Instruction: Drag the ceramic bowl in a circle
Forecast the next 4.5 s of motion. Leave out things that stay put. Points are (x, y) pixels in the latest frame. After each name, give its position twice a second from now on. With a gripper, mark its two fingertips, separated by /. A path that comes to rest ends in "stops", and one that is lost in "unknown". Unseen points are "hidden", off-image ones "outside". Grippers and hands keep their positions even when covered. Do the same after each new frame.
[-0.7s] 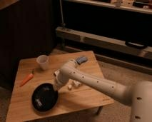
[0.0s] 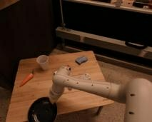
black ceramic bowl: (43, 113) (33, 106) (24, 100) (38, 96) (51, 97) (45, 109) (30, 111) (32, 104) (40, 96) (49, 95)
robot's right gripper: (51, 102)/(52, 101) (33, 97)/(34, 96) (35, 86)/(36, 86) (51, 83)/(51, 83) (62, 91)/(63, 91) (55, 99)/(55, 99) (35, 98)/(36, 97) (35, 84)/(36, 84) (48, 81)/(49, 81) (60, 87)/(61, 87)

